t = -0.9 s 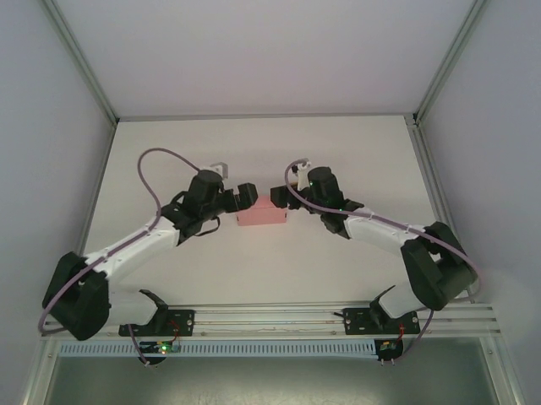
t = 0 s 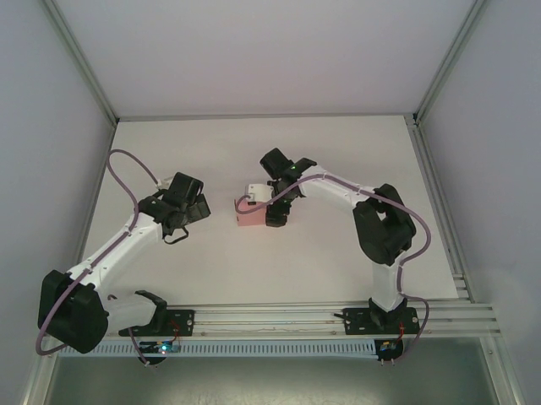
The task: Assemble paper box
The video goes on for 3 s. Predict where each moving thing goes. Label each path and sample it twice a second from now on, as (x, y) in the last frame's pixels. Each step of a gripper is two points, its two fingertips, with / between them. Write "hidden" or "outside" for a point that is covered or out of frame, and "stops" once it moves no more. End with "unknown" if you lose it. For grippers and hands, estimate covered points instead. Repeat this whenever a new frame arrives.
pink paper box: (259, 210) (266, 207) (274, 204) (279, 204) stops
robot's left gripper: (169, 214)/(199, 203) (165, 216)/(196, 204) (161, 221)/(192, 208) (160, 220)/(190, 208) (158, 217)/(189, 206) (142, 204)/(172, 195) (150, 193)/(180, 188)
robot's right gripper: (268, 218)/(269, 195) (276, 196)/(277, 185) (285, 199)/(286, 186) (289, 218)/(291, 196) (290, 204)/(305, 176) (352, 188)/(383, 185) (348, 184)/(378, 181)

